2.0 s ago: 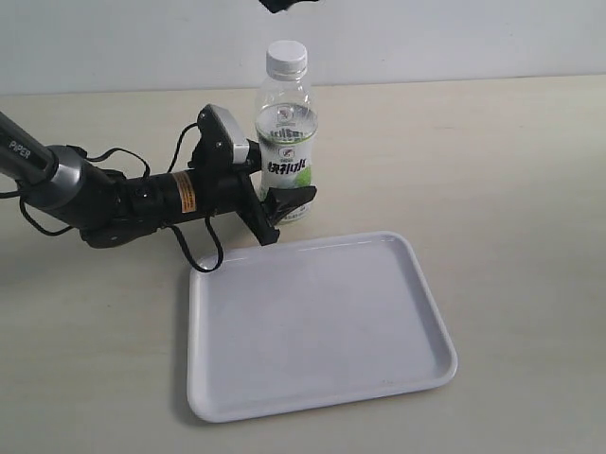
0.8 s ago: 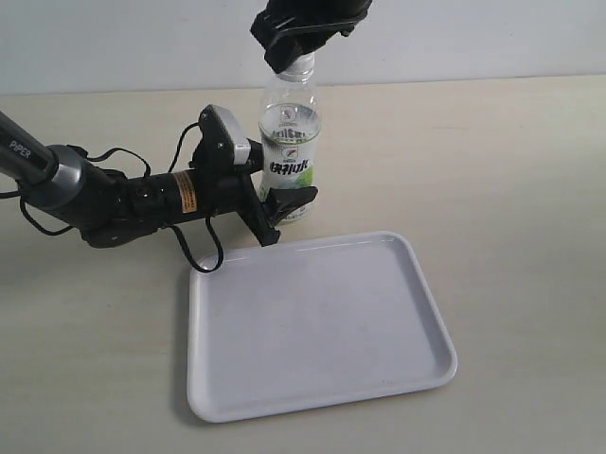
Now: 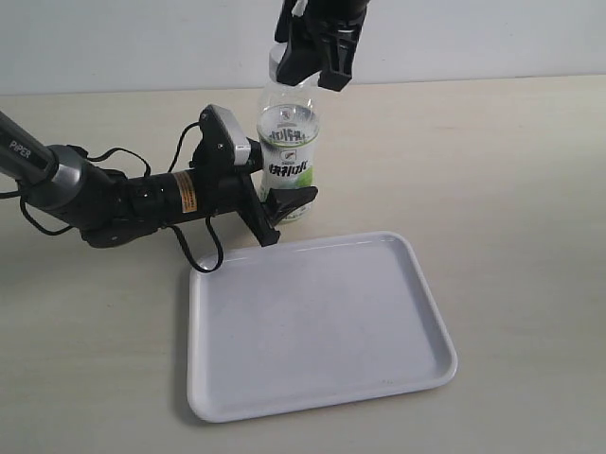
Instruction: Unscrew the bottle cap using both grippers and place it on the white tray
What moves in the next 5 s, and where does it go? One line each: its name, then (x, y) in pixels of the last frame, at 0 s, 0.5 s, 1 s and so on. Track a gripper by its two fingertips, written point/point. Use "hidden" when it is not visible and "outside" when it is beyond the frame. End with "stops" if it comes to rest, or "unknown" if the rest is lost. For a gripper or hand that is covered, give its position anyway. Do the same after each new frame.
white bottle cap: (290, 58) (292, 58) (289, 60) (289, 60) (290, 60) (291, 61) (291, 59) (291, 59) (296, 41) (301, 23) (327, 28)
robot's right gripper: (286, 82)/(284, 44) (291, 80)/(284, 41) (287, 78)/(281, 39) (284, 79)/(283, 41) (276, 82)/(280, 33) (273, 44)/(319, 25) (260, 51)/(314, 37) (265, 70)/(315, 55) (271, 68)/(305, 58) (281, 76)/(299, 50) (329, 28)/outside

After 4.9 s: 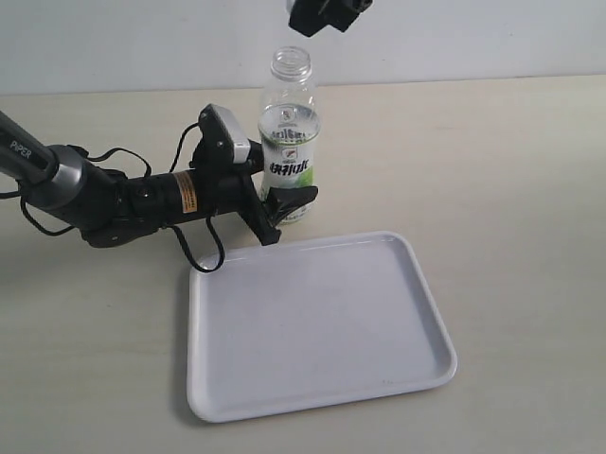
white bottle cap: (306, 8) (389, 89) hidden hidden hidden hidden (326, 311) stops
robot's left gripper: (297, 156)/(319, 192) (296, 156)/(319, 191) (296, 157)/(319, 191) (296, 156)/(319, 190) (296, 156)/(319, 190) (296, 156)/(319, 190) (296, 156)/(319, 190) (290, 152)/(318, 186) (288, 132)/(327, 181) (275, 123)/(315, 168) (283, 110)/(318, 158)
robot's right gripper: (298, 28)/outside (357, 161)/(377, 132) (326, 273)/(349, 248) (324, 310)/(346, 281) (306, 318)/(328, 288) (303, 325)/(324, 295) (296, 323)/(327, 283) (329, 170)/(375, 131) outside outside outside

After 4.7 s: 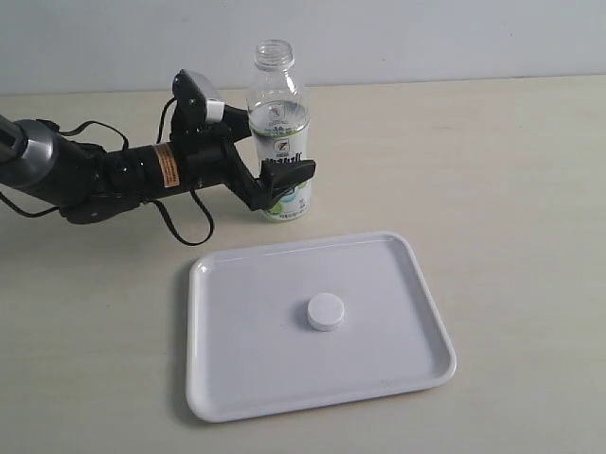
robot's left gripper: (280, 120)/(318, 166) (275, 108)/(309, 154) (229, 83)/(254, 116) (198, 116)/(210, 156) (198, 118)/(210, 156) (197, 120)/(211, 146) (202, 100)/(204, 102) (205, 121)/(205, 121) (202, 163)/(202, 163) (165, 104)/(165, 104) (26, 158)/(27, 158)
robot's right gripper: outside outside outside outside outside outside outside outside (562, 215)/(562, 215) (533, 280)/(534, 280) (534, 280)/(534, 280)

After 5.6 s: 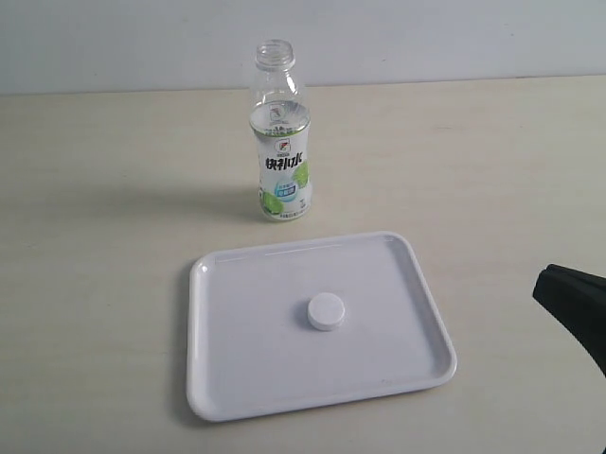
robot's right gripper: (534, 280)/(534, 280) (533, 281)/(534, 280) (533, 281)/(534, 280) (569, 258)/(569, 257) outside outside outside stops

